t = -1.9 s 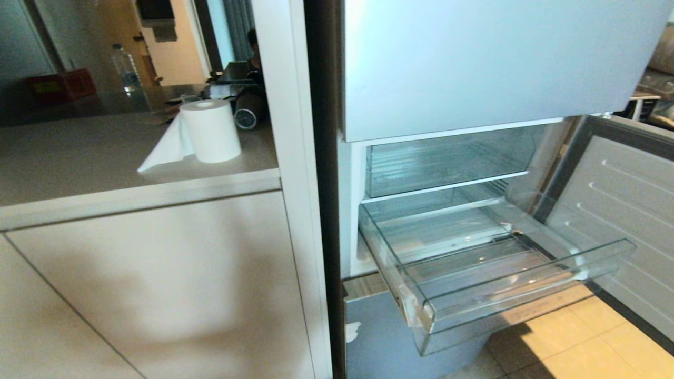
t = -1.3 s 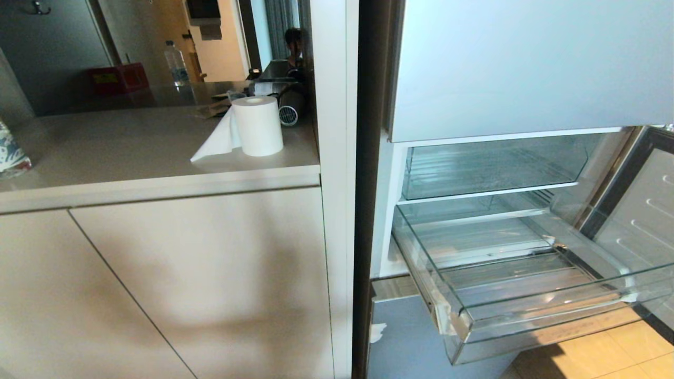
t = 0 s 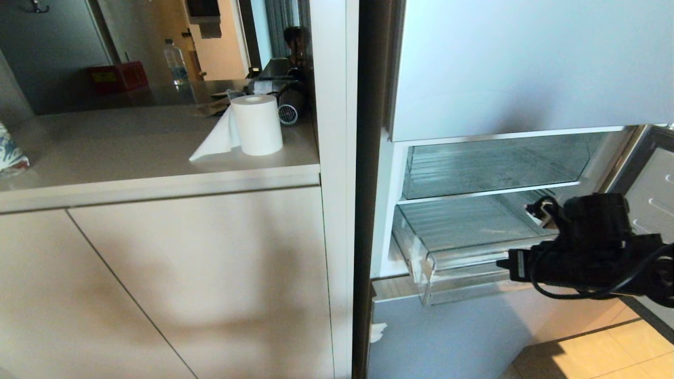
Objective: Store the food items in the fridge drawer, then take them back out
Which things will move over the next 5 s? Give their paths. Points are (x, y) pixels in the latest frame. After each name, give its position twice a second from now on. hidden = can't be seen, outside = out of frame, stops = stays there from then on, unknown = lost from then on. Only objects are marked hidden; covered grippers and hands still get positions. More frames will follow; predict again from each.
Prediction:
clear plastic fridge drawer: (498, 242) (492, 233) (486, 225) (481, 219) (481, 219) (478, 219) (408, 213) (327, 212) (279, 214) stops
silver fridge door with white tape: (638, 221) (637, 221) (636, 222) (635, 222) (634, 222) (633, 223) (597, 214) (546, 204) (515, 193) stops
robot's right gripper: (507, 259) (513, 267) (525, 279) (603, 297) outside stops

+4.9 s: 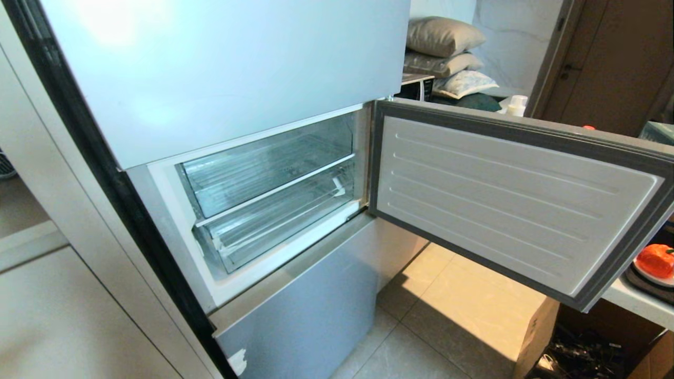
silver fridge door with white tape: (515, 193) (515, 193) (515, 193) (515, 193) (516, 194) (517, 198) (518, 201) (518, 201) (518, 203) (511, 217) (488, 231)

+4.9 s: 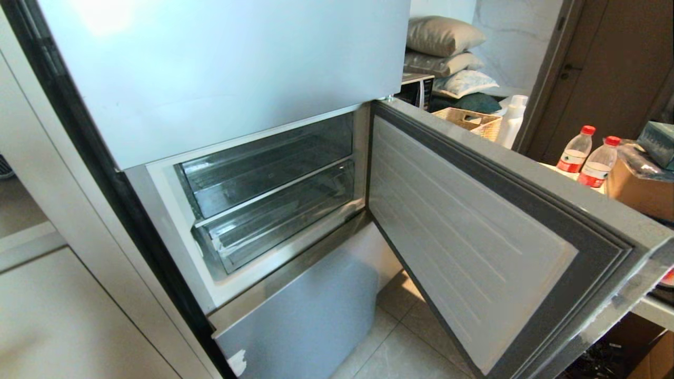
silver fridge door with white tape: (493, 230) (459, 241) (425, 246) (382, 240) (333, 226) (285, 213) (273, 208) (271, 206) stops
robot's right gripper: outside outside (554, 206) (452, 213) (358, 197) (315, 191) (333, 187) (450, 239) (673, 365) outside outside

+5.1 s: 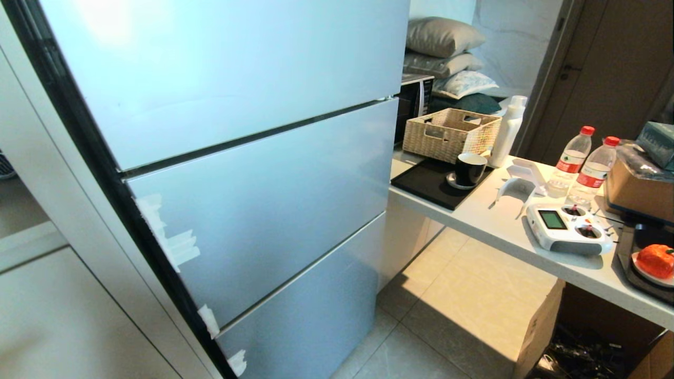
silver fridge door with white tape: (270, 203) (270, 203) (270, 203) (270, 203) (270, 203) (271, 204) (272, 205) (277, 212) (283, 218) (315, 236) (439, 246)
robot's left gripper: outside outside (21, 274) (82, 204) (103, 207) (119, 212) (130, 217) (130, 221) (147, 237) (152, 291) outside

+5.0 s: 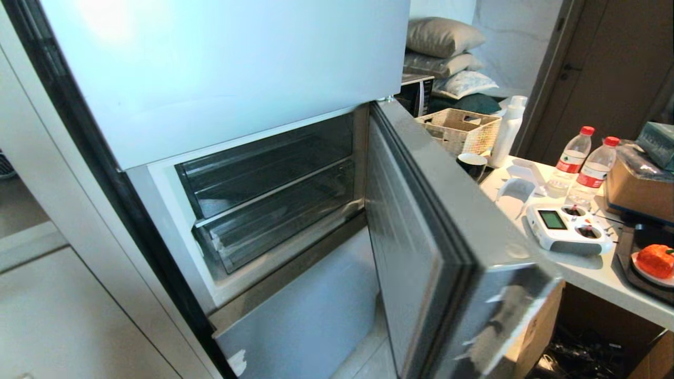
clear plastic fridge drawer: (279, 214) (279, 214) (279, 214) (279, 214) (295, 212) (352, 210) (442, 215) (548, 237) (566, 224) (578, 208) (584, 198)
silver fridge door with white tape: (439, 246) (505, 220) (517, 196) (517, 198) (530, 207) (566, 219) (615, 228) (663, 281) hidden hidden hidden

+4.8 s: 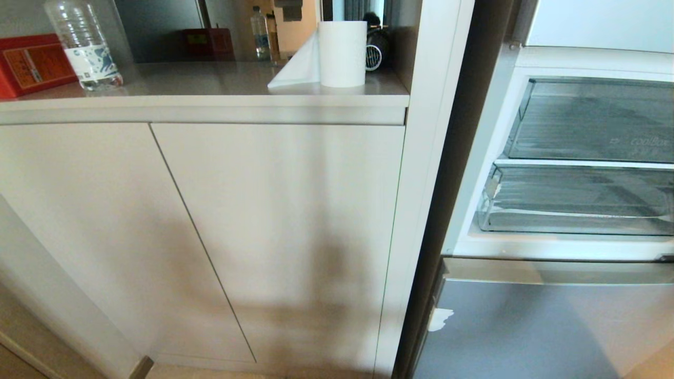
clear plastic fridge drawer: (584, 198) (584, 198) (584, 198) (584, 198) (584, 198) (584, 198) (584, 198) (584, 198) (586, 201) (589, 209) (593, 218)
robot's right gripper: outside outside outside (560, 239) (543, 204) (525, 196) (516, 191) (505, 189) (495, 192) (510, 203) (544, 242)

